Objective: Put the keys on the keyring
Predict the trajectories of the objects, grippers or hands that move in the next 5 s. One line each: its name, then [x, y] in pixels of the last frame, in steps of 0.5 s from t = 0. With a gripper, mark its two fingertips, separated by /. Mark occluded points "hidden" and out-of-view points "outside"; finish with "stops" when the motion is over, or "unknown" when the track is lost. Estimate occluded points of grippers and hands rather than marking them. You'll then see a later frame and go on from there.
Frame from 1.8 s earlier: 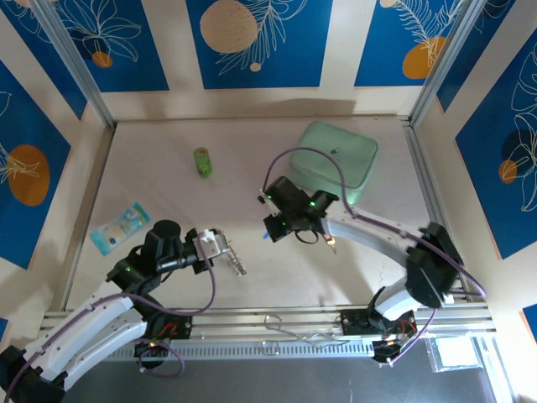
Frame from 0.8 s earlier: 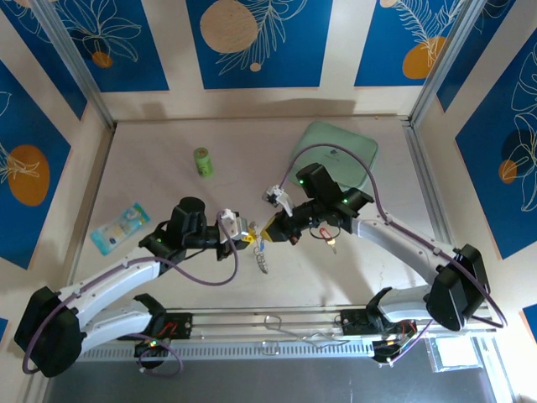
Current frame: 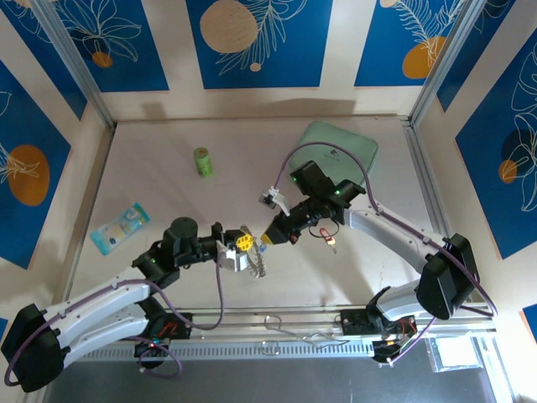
large metal keyring: [254, 252] [254, 250] [255, 247] [256, 247] [256, 249] [257, 250] [258, 251] [261, 248] [262, 243] [264, 237] [264, 235]
key with blue tag: [263, 247] [263, 250] [261, 249] [260, 249] [260, 249] [259, 247] [260, 245] [264, 243] [268, 235] [273, 227] [272, 220]
robot's left gripper: [252, 238]/[252, 239] [253, 237]/[253, 237] [254, 238]/[254, 239] [253, 239]/[253, 239] [252, 241]/[252, 241] [255, 241]/[255, 242] [258, 244]/[258, 244] [261, 238]/[261, 238] [255, 223]/[255, 223] [261, 213]/[261, 214] [259, 211]/[259, 212]
robot's right gripper: [263, 240]/[264, 239] [261, 244]/[261, 243] [257, 239]/[257, 238] [258, 238]/[258, 237] [257, 238]/[257, 238] [260, 238]/[260, 238] [261, 239]/[261, 238] [267, 239]/[267, 238] [272, 235]/[272, 235] [273, 224]/[273, 223] [275, 212]/[275, 212]

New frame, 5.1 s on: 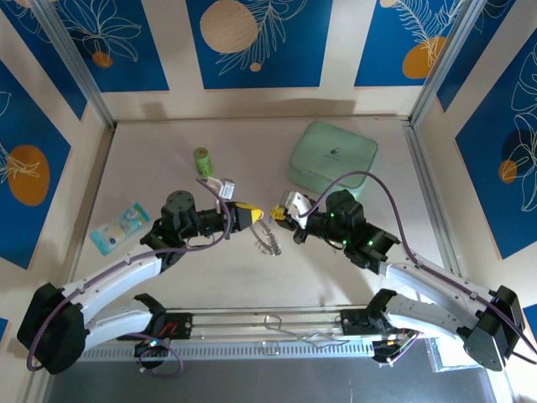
key with blue tag: [271, 219] [266, 217] [264, 217] [263, 217] [263, 218] [262, 219] [260, 220] [259, 222] [258, 221] [263, 228] [264, 231]
robot's right gripper: [273, 211]/[273, 211] [269, 209]/[269, 208] [268, 209]/[268, 208] [266, 210]/[266, 209] [266, 211]/[267, 210] [266, 213]/[266, 212] [265, 214]/[266, 213] [261, 219]/[262, 218] [265, 225]/[269, 210] [273, 221]/[275, 213] [268, 226]/[269, 218]

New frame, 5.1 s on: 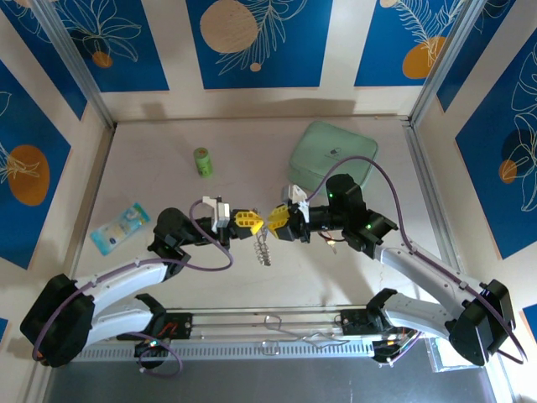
large metal keyring: [261, 240] [261, 241] [262, 243] [261, 246] [261, 249] stops
robot's left gripper: [262, 221]/[262, 221] [262, 221]/[262, 222] [262, 221]/[262, 221] [256, 220]/[259, 233] [257, 231]/[259, 238] [259, 238]/[259, 238] [259, 237]/[259, 238] [261, 237]/[261, 237] [259, 233]/[259, 239] [261, 239]/[261, 240] [261, 239]/[261, 240]
robot's right gripper: [267, 227]/[269, 219] [262, 228]/[263, 224] [260, 226]/[260, 225] [266, 227]/[266, 226] [264, 237]/[264, 236] [265, 241]/[266, 229] [267, 239]/[267, 229] [262, 236]/[262, 234] [263, 234]/[263, 234] [262, 238]/[262, 238] [272, 236]/[272, 224]

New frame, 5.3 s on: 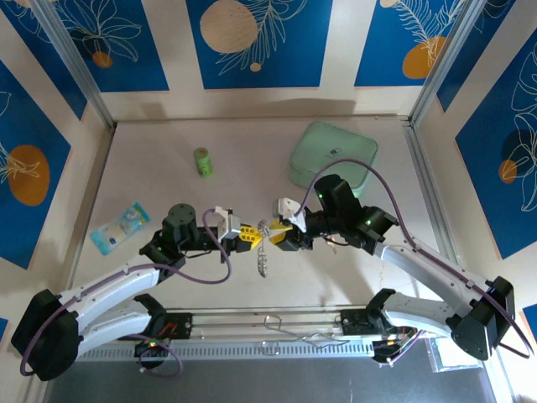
robot's right gripper: [271, 240]/[271, 228] [271, 238]/[271, 228] [271, 231]/[271, 231] [270, 231]/[270, 231] [276, 229]/[278, 221] [271, 240]/[271, 229] [266, 238]/[266, 232] [267, 235]/[267, 234] [266, 241]/[266, 240] [275, 246]/[275, 235] [271, 240]/[271, 236]

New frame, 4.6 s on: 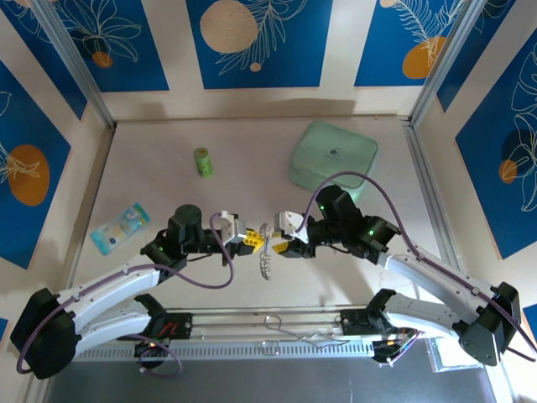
robot's right gripper: [274, 247]/[274, 235] [271, 239]/[271, 237] [269, 239]/[269, 238] [269, 240]/[270, 230] [267, 240]/[267, 232] [268, 238]/[268, 237] [272, 238]/[272, 237] [268, 241]/[268, 241] [268, 244]/[268, 232] [274, 244]/[274, 234] [274, 239]/[274, 236]

